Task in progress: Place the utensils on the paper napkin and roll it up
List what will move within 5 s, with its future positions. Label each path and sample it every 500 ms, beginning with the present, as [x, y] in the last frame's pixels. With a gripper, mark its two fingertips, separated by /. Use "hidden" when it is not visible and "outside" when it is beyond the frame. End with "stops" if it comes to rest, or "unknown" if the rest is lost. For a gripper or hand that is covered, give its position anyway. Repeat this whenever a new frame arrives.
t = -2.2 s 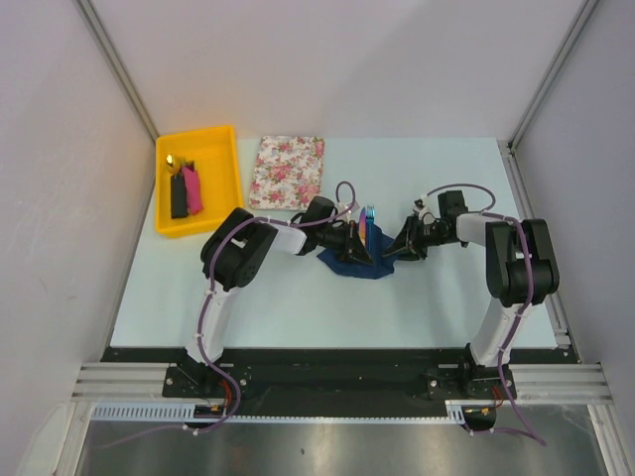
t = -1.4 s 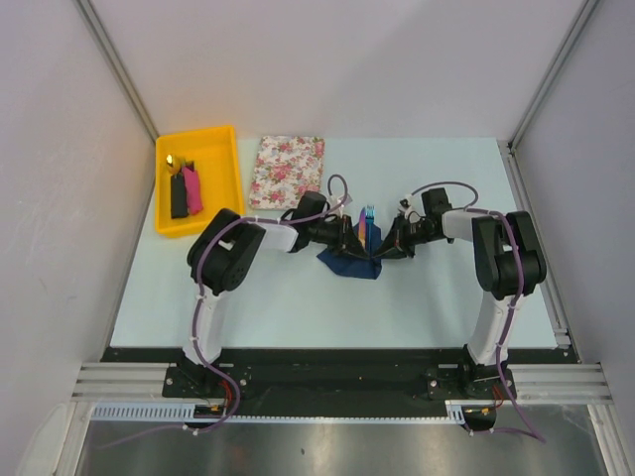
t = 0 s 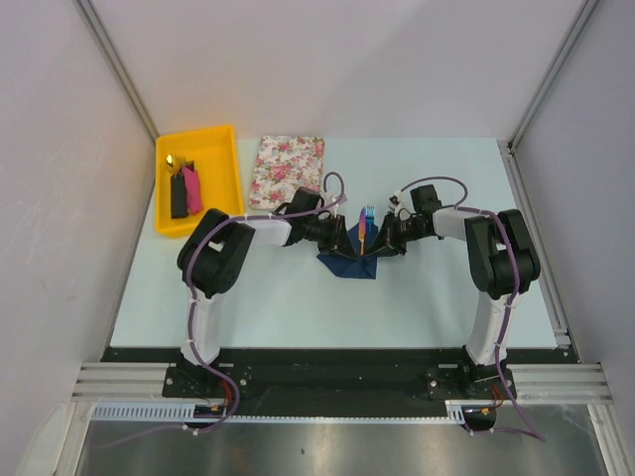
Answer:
robot's left gripper: [356, 258]/[358, 257] [355, 262]/[358, 261] [359, 261]/[359, 261] [358, 263]/[358, 263] [355, 261]/[356, 261] [331, 246]/[338, 243] [334, 227]/[342, 222] [351, 233]/[351, 233] [346, 257]/[346, 257] stops
robot's right gripper: [365, 255]/[365, 255] [365, 255]/[365, 255] [364, 255]/[364, 255] [360, 256]/[360, 256] [357, 257]/[357, 257] [351, 254]/[357, 259] [347, 250]/[356, 259] [347, 250]/[356, 258] [348, 249]/[356, 255] [354, 230]/[354, 230] [357, 244]/[357, 244]

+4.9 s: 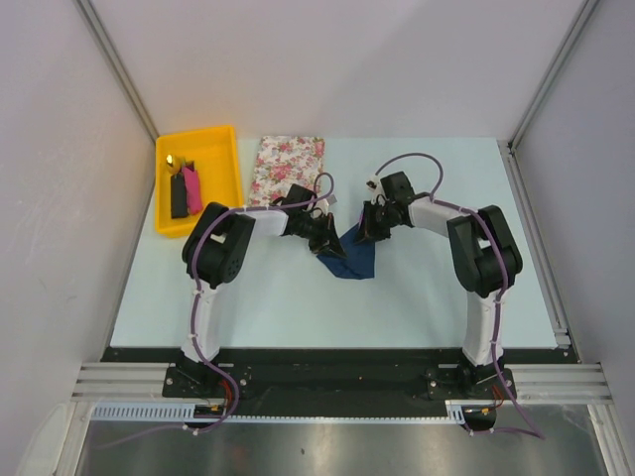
robot's left gripper: [346, 257]/[346, 257] [346, 253]/[348, 253] [361, 254]/[361, 254] [358, 258]/[358, 258] [358, 258]/[358, 258] [357, 258]/[358, 257] [358, 253]/[358, 253] [357, 255]/[357, 255] [357, 255]/[357, 255] [356, 254]/[358, 253] [316, 251]/[330, 246]

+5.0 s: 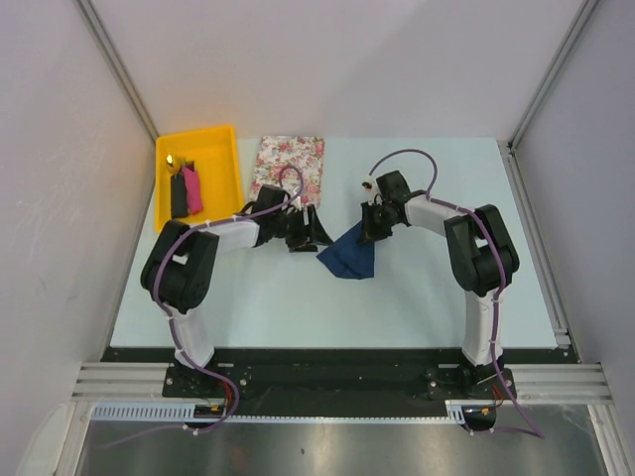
robot's left gripper: [318, 249]/[333, 244] [341, 262]/[343, 262] [351, 275]/[351, 275] [346, 269]/[350, 267] [312, 258]/[325, 252] [340, 256]/[350, 251] [335, 259]/[342, 255] [345, 252]/[345, 252] [365, 258]/[365, 258] [366, 263]/[366, 263] [366, 263]/[366, 263]

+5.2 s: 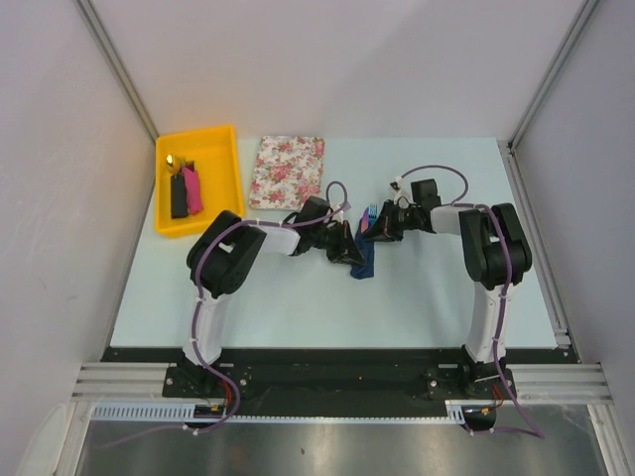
robot's left gripper: [366, 263]/[366, 263] [371, 262]/[371, 262] [378, 263]/[378, 263] [378, 264]/[384, 261] [378, 264]/[387, 259] [378, 263]/[387, 259] [372, 250]/[377, 248] [371, 271]/[373, 270] stops
robot's right gripper: [364, 238]/[364, 238] [364, 242]/[364, 242] [363, 242]/[363, 242] [368, 238]/[369, 239] [372, 228]/[381, 233] [373, 241]/[373, 241] [373, 242]/[373, 242] [373, 242]/[373, 242] [375, 239]/[377, 240] [369, 223]/[370, 224] [368, 248]/[368, 248]

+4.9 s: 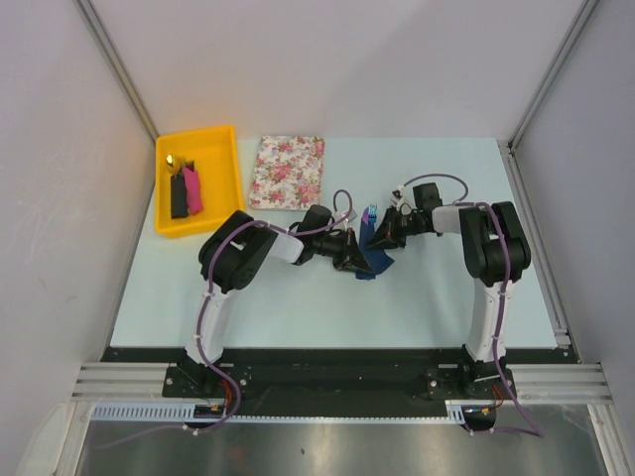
robot's left gripper: [372, 271]/[372, 271] [376, 260]/[377, 259] [377, 269]/[377, 268] [373, 270]/[377, 266] [376, 272]/[384, 266] [378, 271]/[382, 267] [375, 269]/[377, 268] stops
robot's right gripper: [367, 246]/[367, 246] [368, 248]/[368, 248] [368, 247]/[368, 247] [369, 247]/[369, 247] [369, 247]/[369, 247] [369, 248]/[369, 248] [369, 248]/[369, 248] [376, 230]/[380, 233] [373, 226]/[380, 229] [368, 230]/[375, 233] [370, 233]/[372, 234]

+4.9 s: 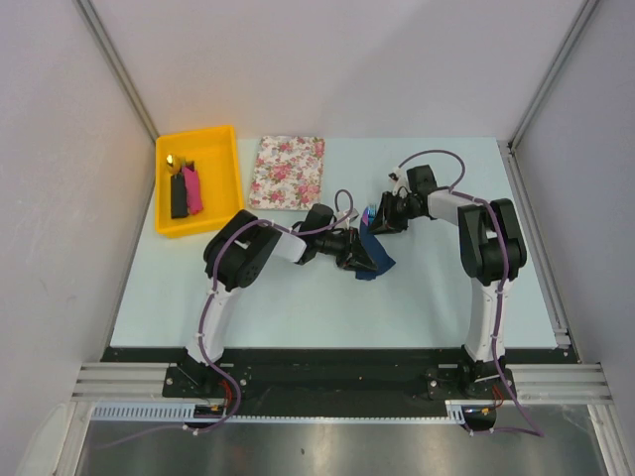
dark blue paper napkin: [372, 252] [371, 251] [370, 250] [366, 247] [368, 240] [366, 224] [360, 204] [350, 214] [345, 214] stops
shiny blue fork: [370, 239] [368, 239] [365, 238] [362, 235] [362, 226] [357, 209] [348, 186] [334, 197] [330, 197] [326, 197] [326, 192]
robot's left gripper: [375, 269]/[377, 268] [374, 267]/[377, 265] [330, 214]/[344, 208] [319, 215]/[338, 212] [312, 208]/[330, 208] [297, 184]/[312, 191] [299, 182]/[307, 204] [328, 193]/[327, 212] [342, 202]/[338, 215] [341, 197]/[339, 203] [338, 193]/[338, 195]
robot's right gripper: [369, 232]/[373, 233] [371, 233]/[371, 233] [368, 230]/[368, 230] [367, 223]/[367, 223] [365, 217]/[365, 217] [359, 200]/[359, 200] [350, 177]/[350, 177] [336, 188]/[336, 188] [331, 186]/[331, 186] [327, 185]/[327, 185] [330, 181]/[338, 167]

